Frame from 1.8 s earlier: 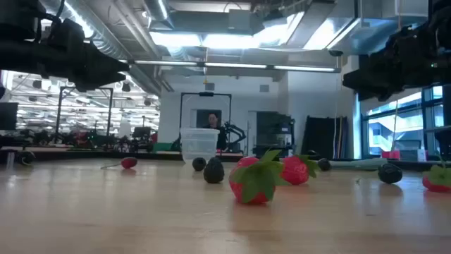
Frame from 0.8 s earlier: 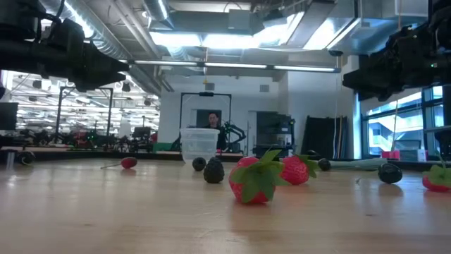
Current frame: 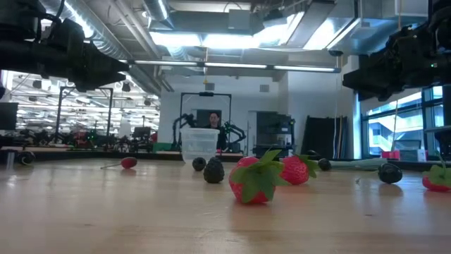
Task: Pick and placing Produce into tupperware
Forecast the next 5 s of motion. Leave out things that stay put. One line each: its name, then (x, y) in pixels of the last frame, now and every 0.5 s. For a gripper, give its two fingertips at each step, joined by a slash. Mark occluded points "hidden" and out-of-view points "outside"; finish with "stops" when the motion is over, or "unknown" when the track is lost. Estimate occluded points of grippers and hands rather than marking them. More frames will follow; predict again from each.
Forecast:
robot's right gripper: (344, 77)/(342, 83) (343, 77)/(342, 83) (344, 76)/(342, 83) (345, 61)/(341, 81) (324, 45)/(323, 57) (288, 85)/(291, 94) (316, 126)/(321, 130) (325, 141)/(330, 145) (328, 148)/(332, 149) (319, 159)/(324, 158) (312, 170)/(319, 168)

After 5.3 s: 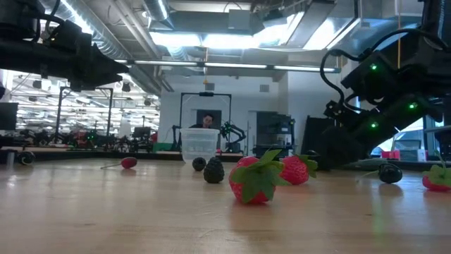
dark blackberry: (324, 164) (323, 164) (310, 154) (231, 54) (217, 61) (204, 118) (202, 135) (200, 156) stops
robot's right gripper: (313, 174)/(320, 172) (316, 175)/(319, 174) (291, 147)/(294, 149) (225, 53)/(229, 57) (207, 50)/(211, 54) (199, 125)/(203, 127) (198, 127)/(202, 129) (197, 126)/(202, 128) (198, 93)/(203, 97) (235, 27)/(238, 32) (287, 10)/(290, 15)

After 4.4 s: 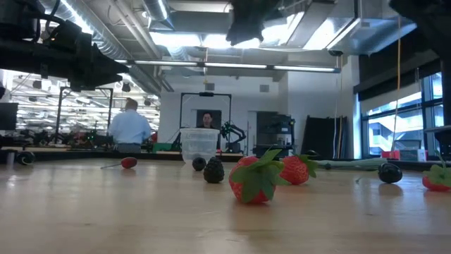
robot's right gripper: (227, 39)/(230, 44) (280, 8)/(283, 13) (302, 47)/(305, 52) (323, 112)/(325, 115) (320, 101)/(322, 104) (319, 100)/(321, 104) (317, 115)/(321, 119) (313, 127)/(317, 129) (315, 144)/(319, 146) (320, 156)/(325, 157) (321, 158)/(326, 159)

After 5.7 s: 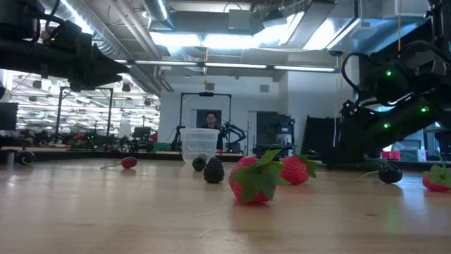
small blueberry: (329, 167) (324, 165) (318, 165) hidden hidden hidden hidden hidden hidden hidden hidden
robot's right gripper: (322, 164)/(326, 165) (318, 164)/(321, 164) (308, 168)/(311, 167) (308, 166)/(313, 165) (307, 166)/(312, 165) (306, 167)/(310, 167) (306, 167)/(310, 167) (305, 167)/(311, 166) (298, 162)/(305, 161) stops

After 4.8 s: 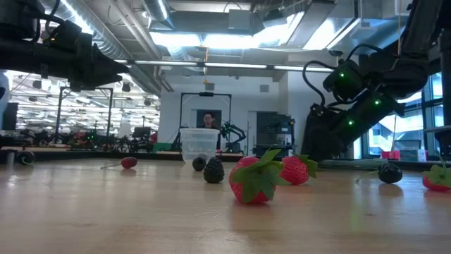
small blueberry: hidden hidden hidden hidden hidden hidden hidden hidden (297, 150) (245, 77) (228, 92)
robot's right gripper: (299, 164)/(306, 162) (298, 163)/(305, 162) (294, 168)/(301, 166) (296, 174)/(301, 173) (298, 176)/(303, 175) (298, 177)/(303, 176) (298, 177)/(303, 176) (299, 176)/(301, 176) (284, 148)/(285, 149) (240, 76)/(242, 78) (203, 90)/(205, 92)

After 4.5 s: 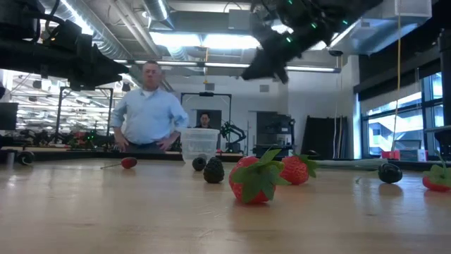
small blueberry: (245, 77) (228, 92) (211, 108) (195, 123) (192, 142) (190, 157) stops
robot's right gripper: (240, 76)/(242, 78) (203, 90)/(205, 92) (192, 120)/(194, 121) (191, 122)/(196, 124) (213, 78)/(218, 84) (242, 69)/(238, 78) (251, 120)/(246, 118) (243, 144)/(238, 140) (241, 150)/(238, 147) (241, 151)/(240, 150) (216, 105)/(216, 105)

